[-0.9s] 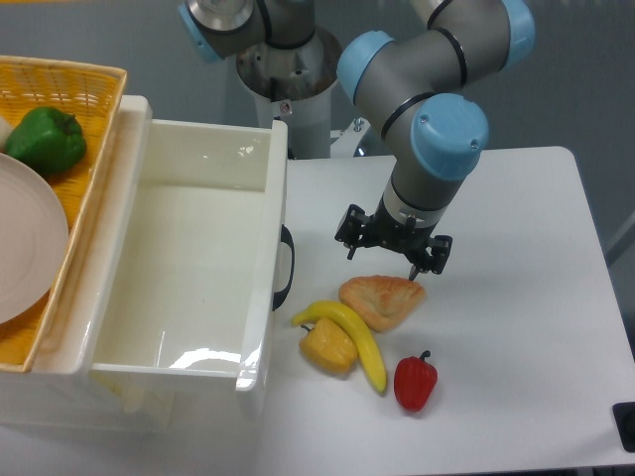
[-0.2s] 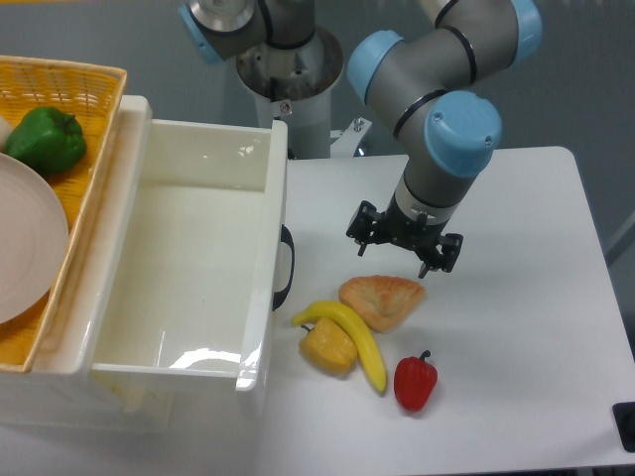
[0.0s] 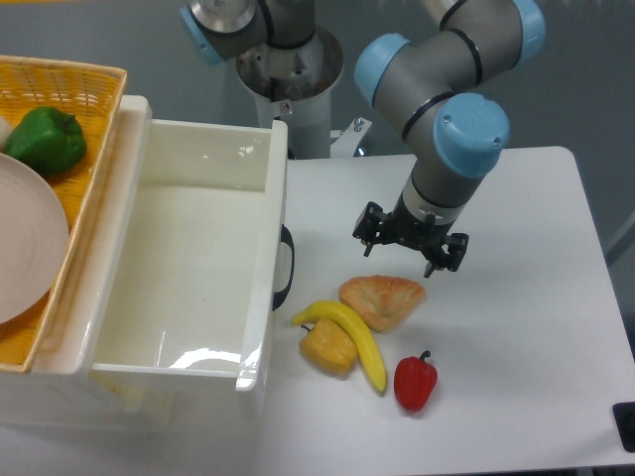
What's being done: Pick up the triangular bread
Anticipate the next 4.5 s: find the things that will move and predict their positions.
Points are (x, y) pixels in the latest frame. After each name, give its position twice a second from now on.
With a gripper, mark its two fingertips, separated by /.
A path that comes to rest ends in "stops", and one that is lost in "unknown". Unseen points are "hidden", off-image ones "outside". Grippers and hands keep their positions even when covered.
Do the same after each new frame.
triangular bread: (382, 300) (382, 300) (382, 300) (382, 300) (382, 300) (382, 300) (380, 300) (383, 304) (391, 301) (396, 296)
gripper: (423, 269)/(368, 249) (430, 279)/(375, 261) (426, 281)/(378, 255) (412, 288)/(367, 262) (412, 301)/(367, 275) (412, 310)/(368, 284) (411, 309)/(367, 283) (394, 301)/(385, 297) (399, 296)/(399, 296) (403, 285)/(403, 285)

